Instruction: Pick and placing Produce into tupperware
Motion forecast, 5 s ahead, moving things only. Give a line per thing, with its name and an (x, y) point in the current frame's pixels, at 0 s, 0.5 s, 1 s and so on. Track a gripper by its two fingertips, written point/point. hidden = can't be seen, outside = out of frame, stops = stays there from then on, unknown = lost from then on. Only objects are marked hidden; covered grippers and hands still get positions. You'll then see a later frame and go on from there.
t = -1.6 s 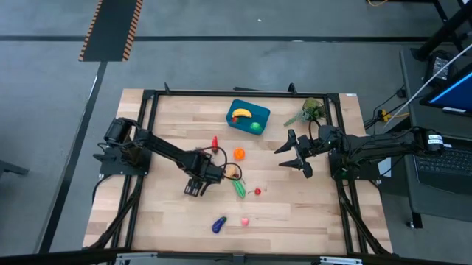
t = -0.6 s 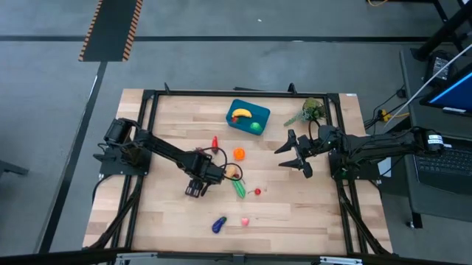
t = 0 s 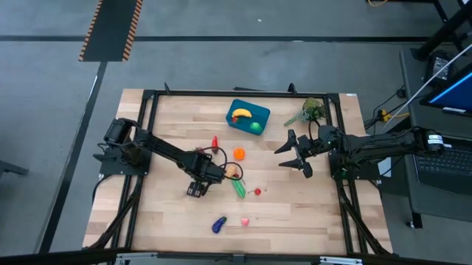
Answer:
robot's left gripper: (204, 174)/(201, 186) (204, 170)/(201, 183) (200, 159)/(199, 171) (202, 161)/(200, 174) (197, 158)/(200, 170) (202, 158)/(195, 169) (201, 157)/(192, 164) (205, 158)/(196, 165) (204, 161)/(195, 168) stops

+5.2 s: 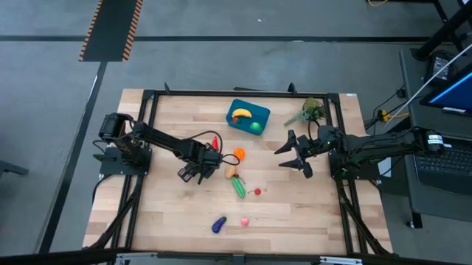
yellow lemon: hidden hidden hidden (208, 146) (212, 148) (216, 146) (216, 138) (216, 136) (220, 139) (237, 134) (246, 122)
robot's left gripper: (205, 163)/(198, 169) (207, 162)/(202, 170) (207, 154)/(204, 163) (212, 143)/(212, 153) (217, 144)/(217, 154) (222, 142)/(222, 151) (220, 133)/(222, 142) (220, 132)/(223, 142) (224, 138)/(222, 147) (244, 133)/(241, 141) (251, 120)/(249, 127)

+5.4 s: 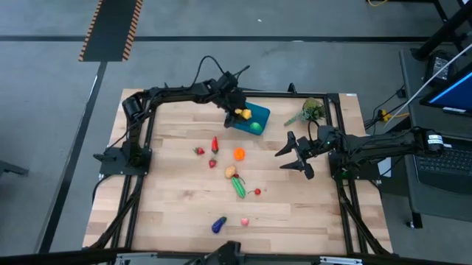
robot's left gripper: (249, 113)/(247, 121) (248, 109)/(246, 117) (245, 112)/(244, 119) (250, 114)/(249, 122) (247, 117)/(245, 124) (246, 119)/(245, 126) (247, 120)/(246, 127) (251, 115)/(249, 124) (249, 120)/(247, 128) (257, 119)/(254, 127) (253, 123)/(249, 132)

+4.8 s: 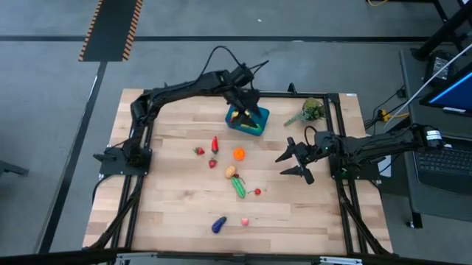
robot's left gripper: (261, 118)/(256, 128) (236, 122)/(233, 133) (211, 136)/(209, 148) (204, 146)/(203, 159) (201, 155)/(200, 168) (200, 160)/(198, 173) stops
robot's right gripper: (280, 174)/(275, 163) (281, 176)/(275, 165) (281, 176)/(275, 165) (275, 174)/(272, 164) (264, 194)/(261, 184) (256, 201)/(256, 192) (257, 195)/(257, 187) stops

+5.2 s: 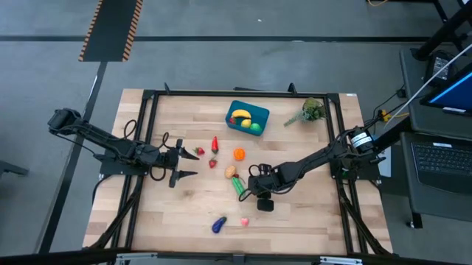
red cherry: hidden hidden hidden hidden hidden (270, 146) (269, 135) (266, 125) (262, 117) stops
robot's left gripper: (200, 160)/(198, 173) (200, 160)/(198, 173) (200, 160)/(198, 173) (200, 160)/(198, 173) (200, 160)/(198, 173) (200, 160)/(198, 173) (200, 157)/(199, 170) (200, 149)/(200, 162) stops
robot's right gripper: (257, 195)/(257, 189) (257, 190)/(257, 185) (264, 167)/(265, 162) (267, 158)/(268, 153) (268, 151)/(269, 146) (268, 151)/(268, 145) (271, 133)/(273, 129) (259, 128)/(261, 123) (257, 119)/(258, 115) (258, 114)/(259, 110) (259, 117)/(261, 113)

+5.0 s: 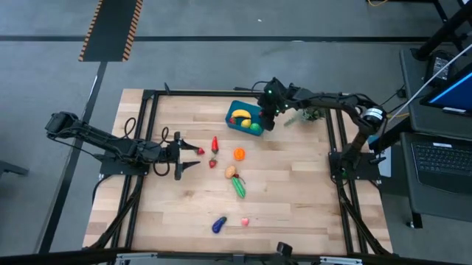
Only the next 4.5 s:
robot's left gripper: (200, 149)/(200, 162) (200, 149)/(200, 162) (200, 149)/(200, 162) (200, 149)/(200, 162) (200, 149)/(201, 161) (200, 148)/(201, 161) (199, 146)/(201, 157) (198, 145)/(199, 155) (201, 145)/(202, 153) (199, 142)/(200, 150)
robot's right gripper: (259, 117)/(261, 113) (258, 117)/(260, 114) (259, 118)/(261, 114) (258, 119)/(261, 113) (257, 115)/(260, 110) (252, 118)/(254, 111) (255, 140)/(256, 133) (256, 145)/(257, 137) stops

